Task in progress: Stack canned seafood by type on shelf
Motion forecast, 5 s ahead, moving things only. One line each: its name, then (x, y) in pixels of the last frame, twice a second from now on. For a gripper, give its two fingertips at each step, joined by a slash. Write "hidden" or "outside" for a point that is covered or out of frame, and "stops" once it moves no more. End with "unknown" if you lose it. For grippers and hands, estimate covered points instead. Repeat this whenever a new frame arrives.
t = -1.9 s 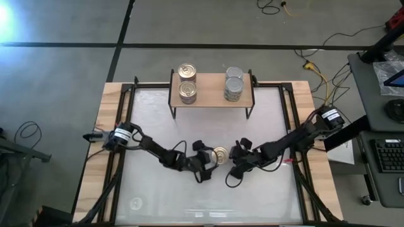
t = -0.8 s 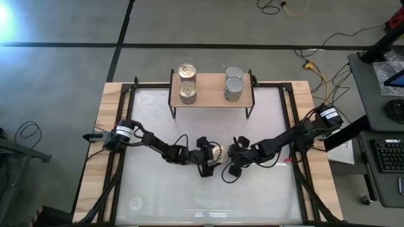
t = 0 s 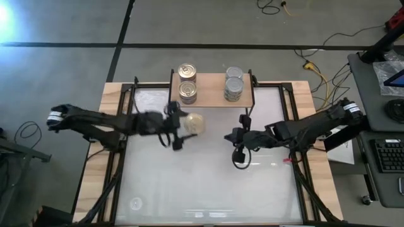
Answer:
gold-lidded seafood can: (194, 124) (186, 91) (182, 86) (186, 87) stops
robot's left gripper: (195, 117)/(198, 135) (184, 85)/(187, 101) (180, 80)/(184, 94) (187, 82)/(187, 97) (187, 78)/(187, 93) (187, 79)/(187, 94) (186, 79)/(187, 93) (187, 79)/(188, 93) (186, 80)/(188, 95) (184, 81)/(186, 96) (175, 77)/(178, 93)
robot's right gripper: (225, 138)/(225, 138) (210, 115)/(210, 115) (192, 95)/(192, 95) (184, 78)/(184, 78) (185, 78)/(185, 78) (185, 80)/(185, 80) (184, 82)/(184, 82) stops

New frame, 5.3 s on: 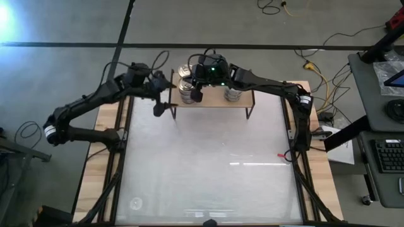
robot's left gripper: (177, 87)/(178, 104) (177, 101)/(178, 119) (172, 116)/(172, 134) (169, 118)/(168, 136) (171, 120)/(172, 137) (169, 121)/(169, 137) (167, 117)/(168, 134) (163, 115)/(163, 132) (158, 118)/(158, 134) (160, 121)/(160, 137) (160, 119)/(162, 136)
robot's right gripper: (183, 79)/(183, 79) (197, 77)/(197, 77) (218, 106)/(218, 106) (249, 115)/(249, 115) (255, 120)/(255, 120) (247, 128)/(247, 128) (250, 132)/(250, 132) (253, 131)/(253, 131) (255, 133)/(255, 133) (253, 132)/(253, 132) (251, 133)/(251, 133)

